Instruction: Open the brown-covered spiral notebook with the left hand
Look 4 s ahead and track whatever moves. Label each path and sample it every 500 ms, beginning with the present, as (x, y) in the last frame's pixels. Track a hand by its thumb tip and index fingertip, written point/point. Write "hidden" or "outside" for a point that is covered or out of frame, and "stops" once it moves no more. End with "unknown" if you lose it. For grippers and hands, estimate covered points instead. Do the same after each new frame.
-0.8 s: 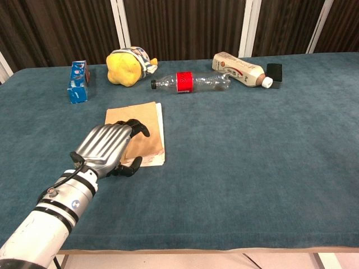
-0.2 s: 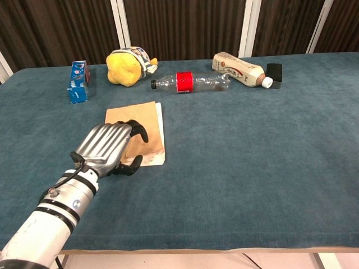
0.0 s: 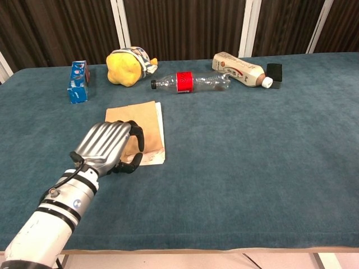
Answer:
brown-covered spiral notebook: (131, 135) (131, 134) (131, 134) (124, 128) (107, 125) (91, 126) (89, 134) (91, 136) (91, 137)
left robot hand: (140, 154)/(141, 150) (139, 146)/(139, 142) (123, 125)/(123, 122) (79, 109)/(76, 107) (44, 114)/(39, 112) (21, 125)/(17, 123) (24, 149)/(20, 110) outside outside

